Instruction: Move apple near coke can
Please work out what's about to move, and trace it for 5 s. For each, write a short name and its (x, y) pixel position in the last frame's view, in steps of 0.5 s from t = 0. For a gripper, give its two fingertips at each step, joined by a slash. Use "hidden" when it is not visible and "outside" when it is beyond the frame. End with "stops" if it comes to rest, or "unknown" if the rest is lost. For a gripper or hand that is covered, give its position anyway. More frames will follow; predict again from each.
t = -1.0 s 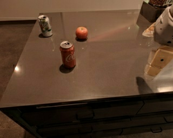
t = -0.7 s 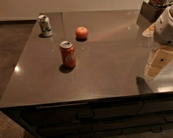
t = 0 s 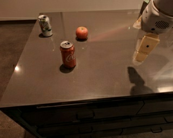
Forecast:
red apple: (82, 33) (82, 33) (82, 33) (82, 33) (82, 33) (82, 33) (82, 33) (82, 33) (81, 34) (83, 33) (88, 33)
robot gripper: (136, 64)/(134, 26) (126, 53)/(127, 21) (116, 49)/(122, 21) (108, 45)/(116, 22) (99, 42)/(109, 22) (91, 41)/(102, 23) (84, 42)/(94, 25) (77, 43)/(87, 26) (77, 40)/(81, 29) (80, 39)/(84, 28) (86, 40)/(89, 29)

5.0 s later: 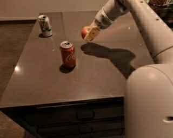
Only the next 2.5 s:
red apple: (88, 33) (88, 42) (88, 51) (88, 57) (86, 60) (86, 61)
robot gripper: (86, 40)/(89, 29) (87, 50)/(88, 36) (89, 59)/(88, 44) (89, 66)/(88, 49) (88, 69)/(86, 52) (87, 71)/(85, 53)

